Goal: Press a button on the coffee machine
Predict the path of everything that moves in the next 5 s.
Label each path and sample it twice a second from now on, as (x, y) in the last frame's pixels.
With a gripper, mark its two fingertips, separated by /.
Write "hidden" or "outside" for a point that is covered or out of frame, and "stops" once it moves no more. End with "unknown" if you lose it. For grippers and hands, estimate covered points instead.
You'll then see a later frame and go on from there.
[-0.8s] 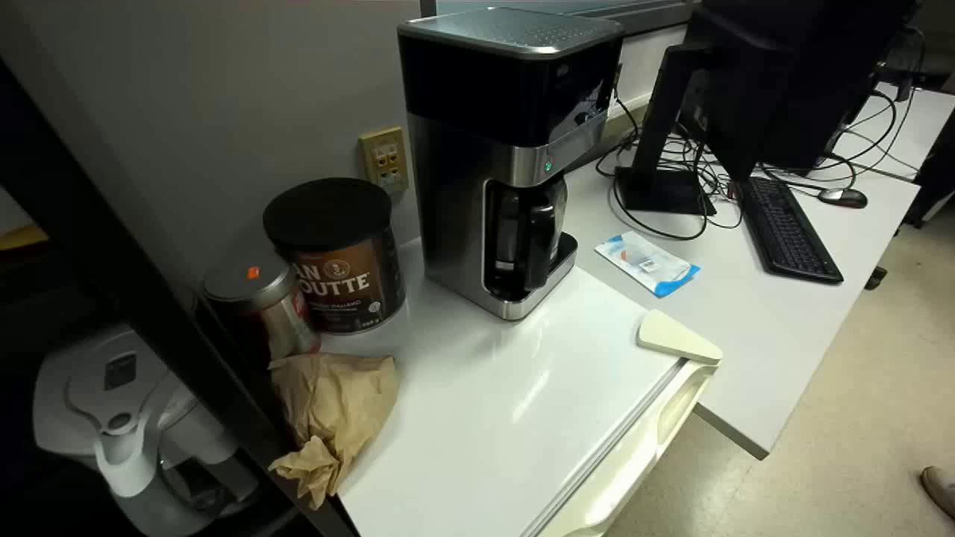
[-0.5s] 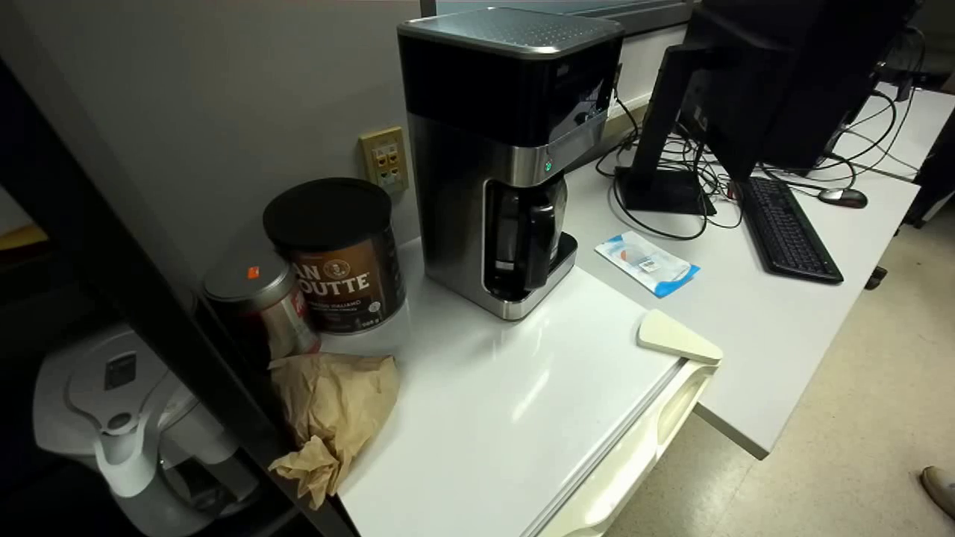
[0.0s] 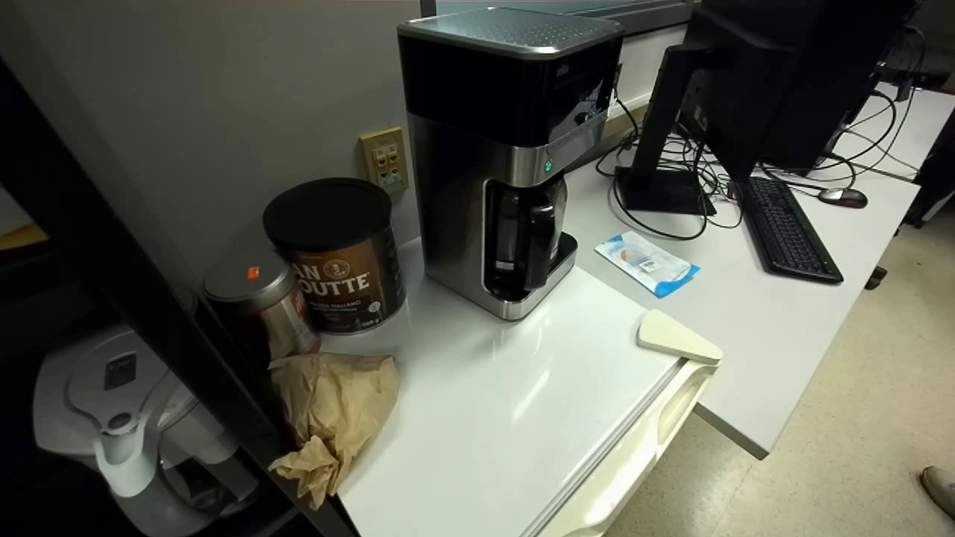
gripper: outside outside outside outside (882, 54)/(880, 61) (802, 55)/(802, 56) (716, 109)/(716, 109) (659, 136)/(659, 137) (628, 129)/(628, 130) (614, 120)/(614, 121) (607, 126)/(606, 127)

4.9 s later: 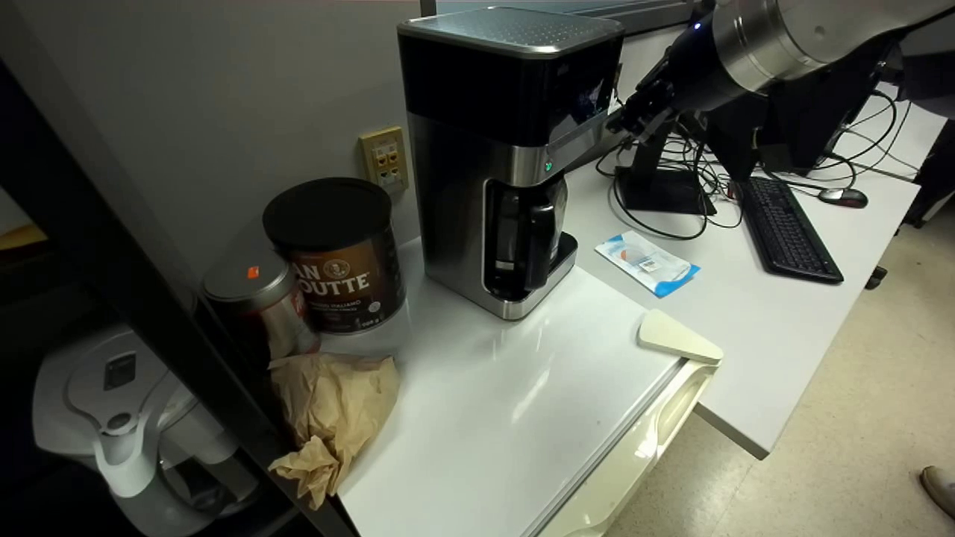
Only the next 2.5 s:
gripper: (608, 126)/(607, 126) (603, 127)/(603, 127) (603, 126)/(602, 127) (602, 127)/(602, 128) (613, 135)/(612, 135) (638, 134)/(638, 135)

